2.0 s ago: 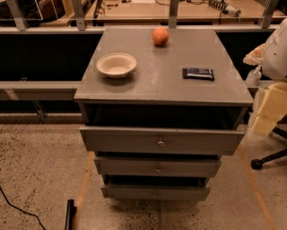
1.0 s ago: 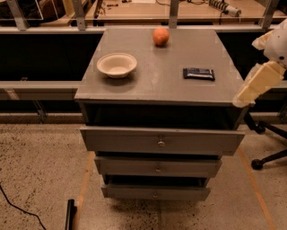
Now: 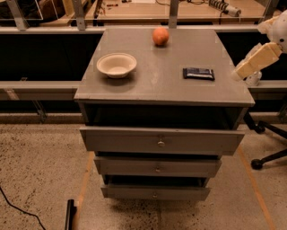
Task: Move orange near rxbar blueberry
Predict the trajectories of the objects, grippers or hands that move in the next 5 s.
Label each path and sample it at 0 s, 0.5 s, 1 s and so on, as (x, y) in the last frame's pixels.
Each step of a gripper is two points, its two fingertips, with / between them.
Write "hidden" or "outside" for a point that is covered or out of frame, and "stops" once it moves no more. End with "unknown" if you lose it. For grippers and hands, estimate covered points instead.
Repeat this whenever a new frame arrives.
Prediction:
robot gripper with yellow fingers: (234, 76)/(259, 28) (212, 72)/(241, 33) (189, 58)/(222, 32) (175, 48)/(210, 29) (169, 45)/(204, 28) (160, 44)/(195, 28) (152, 41)/(189, 22) (151, 40)/(188, 26) (150, 40)/(185, 28) (147, 40)/(181, 28) (142, 41)/(174, 30)

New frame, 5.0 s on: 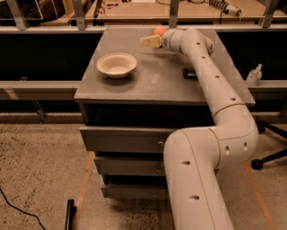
orange: (161, 36) (161, 36) (161, 36) (160, 36) (158, 36) (157, 33) (159, 26) (168, 27) (178, 27) (179, 34) (181, 42)
robot gripper with yellow fingers: (142, 41)/(174, 30) (142, 41)/(173, 30) (142, 39)/(172, 31) (146, 36)/(168, 31) (151, 35)/(165, 31) (149, 32)/(164, 29) (152, 26)/(167, 22) (161, 27)/(176, 22) (170, 28)/(185, 22) (171, 34)/(187, 29) (173, 41)/(189, 36)

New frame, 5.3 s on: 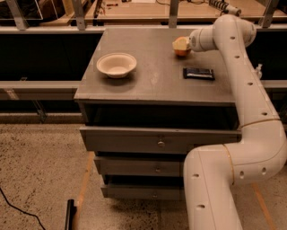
orange: (182, 47) (183, 47) (183, 36) (182, 19) (183, 7) (182, 7) (182, 13) (182, 29) (181, 41) (180, 51) (180, 58)
robot gripper with yellow fingers: (174, 45)/(190, 41) (174, 51)/(190, 45) (173, 43)/(190, 36) (171, 28)/(189, 19) (170, 18)/(190, 9) (170, 17)/(190, 8) (169, 22)/(190, 13) (168, 36)/(189, 27) (168, 46)/(189, 38) (167, 54)/(188, 46) (167, 61)/(188, 53)

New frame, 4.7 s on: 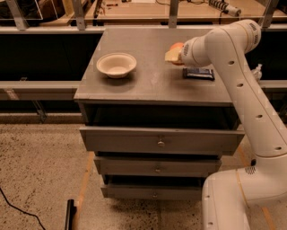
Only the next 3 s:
orange: (179, 54) (180, 59) (180, 61) (181, 64) (184, 66) (184, 69) (185, 72)
dark blue rxbar snack bar: (199, 74) (199, 74) (199, 74) (209, 76) (215, 78) stops
robot gripper with yellow fingers: (166, 57)/(187, 49) (167, 62)/(188, 54) (167, 64)/(188, 56) (161, 63)/(194, 52) (158, 62)/(198, 49) (156, 59)/(197, 45) (155, 49)/(197, 34)

